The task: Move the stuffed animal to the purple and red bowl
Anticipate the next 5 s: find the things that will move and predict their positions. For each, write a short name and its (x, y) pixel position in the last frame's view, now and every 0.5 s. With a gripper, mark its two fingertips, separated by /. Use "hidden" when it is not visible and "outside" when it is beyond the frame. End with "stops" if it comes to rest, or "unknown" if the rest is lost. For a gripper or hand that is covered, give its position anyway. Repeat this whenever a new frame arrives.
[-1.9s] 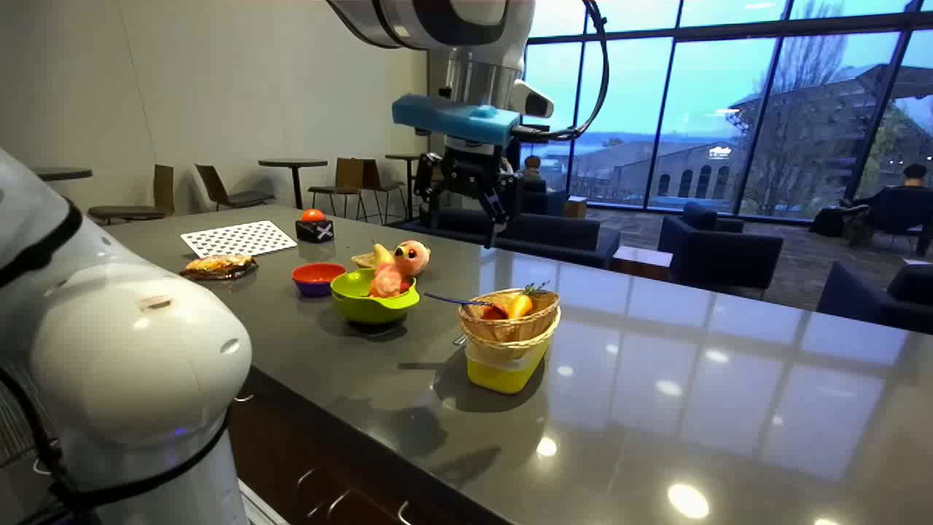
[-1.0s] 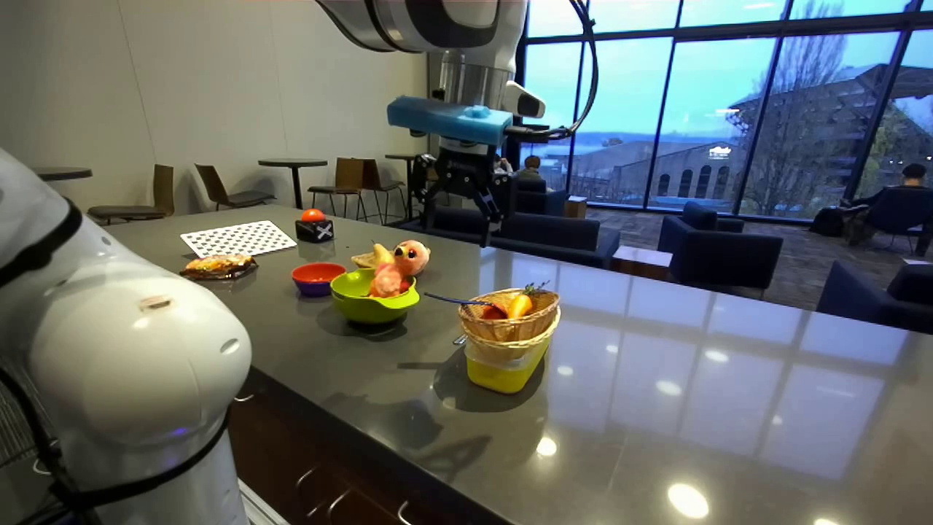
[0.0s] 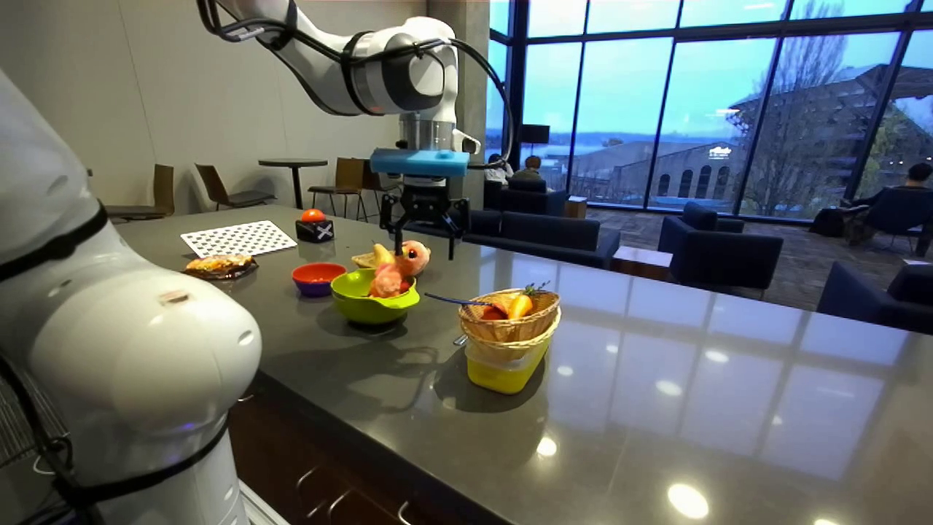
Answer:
gripper: (450, 260)/(402, 257) (428, 264)/(382, 264) (401, 267)/(356, 271) (388, 265)/(345, 272) (394, 260)/(351, 269) (387, 259)/(346, 267) (372, 247)/(336, 258) (381, 240)/(347, 256) (405, 222)/(373, 241) (417, 226)/(384, 245) (402, 246)/(367, 261)

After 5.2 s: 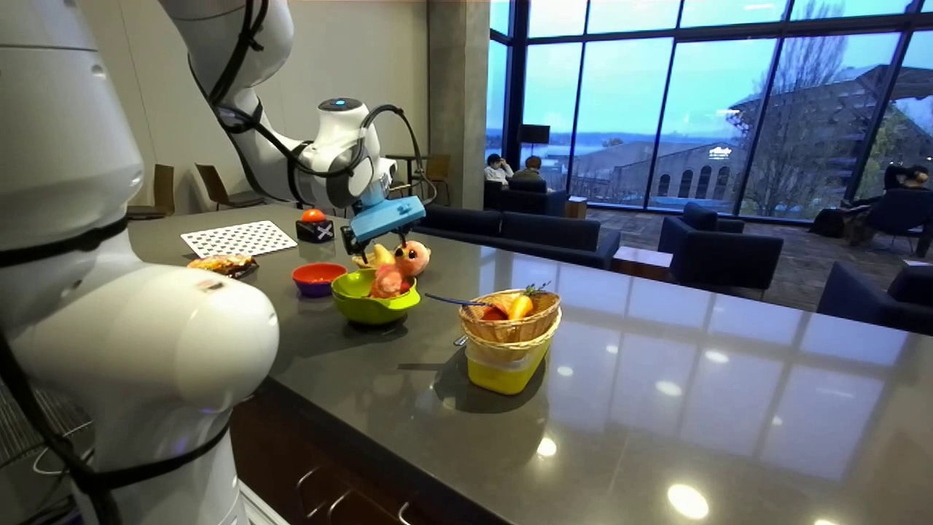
pink stuffed flamingo: (398, 271) (398, 271) (398, 271) (400, 272) (406, 275) (408, 277) (399, 277) (383, 275) (375, 271) (369, 262) (365, 248)
gripper: (403, 247)/(368, 262) (419, 244)/(386, 260) (423, 240)/(390, 255) (431, 245)/(398, 258) (432, 261)/(408, 268) (429, 265)/(415, 269) (422, 263)/(408, 267) (403, 263)/(388, 267) (395, 258)/(380, 263) (392, 241)/(377, 247) (385, 225)/(371, 232)

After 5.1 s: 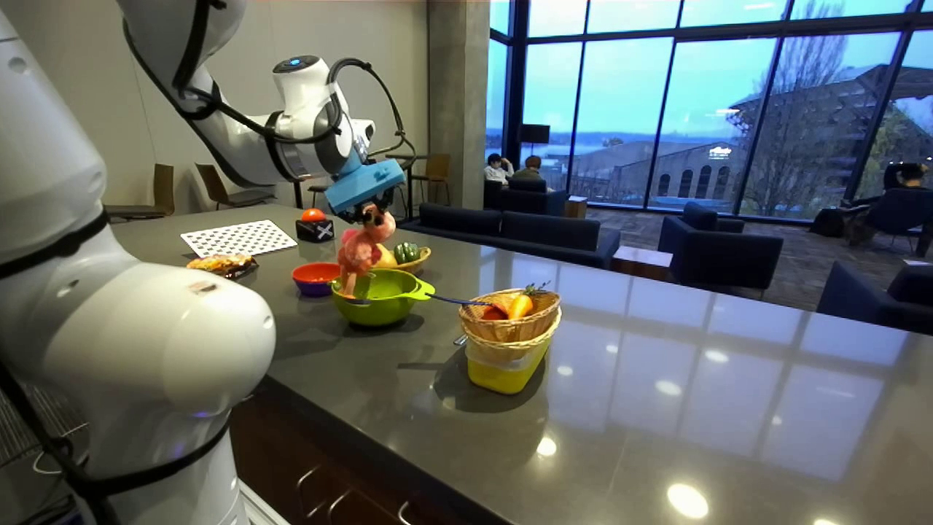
pink stuffed flamingo: (364, 246) (358, 228) (348, 217) (337, 216) (338, 224) (339, 232) (331, 238) (326, 242) (325, 251) (328, 259) (333, 262)
gripper: (385, 222)/(370, 229) (377, 196)/(363, 205) (368, 186)/(354, 194) (356, 186)/(343, 194) (360, 192)/(347, 199) (357, 204)/(346, 211) (349, 208)/(338, 215) (342, 212)/(331, 219) (342, 223)/(331, 229) (348, 232)/(337, 238) (354, 236)/(342, 242)

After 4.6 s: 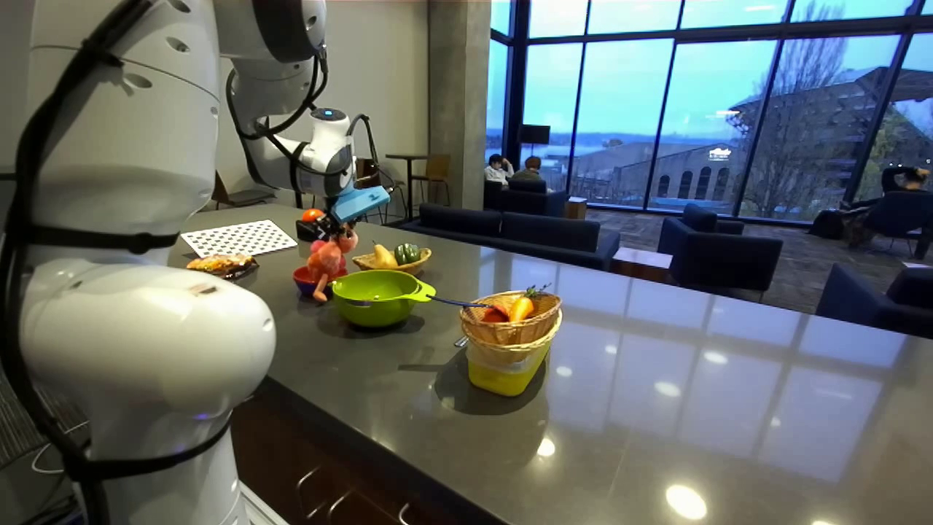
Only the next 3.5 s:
gripper: (350, 234)/(339, 240) (354, 236)/(342, 242) (360, 231)/(335, 243) (357, 222)/(330, 236) (343, 192)/(313, 207) (357, 177)/(323, 193) (378, 186)/(340, 199) (381, 199)/(339, 209)

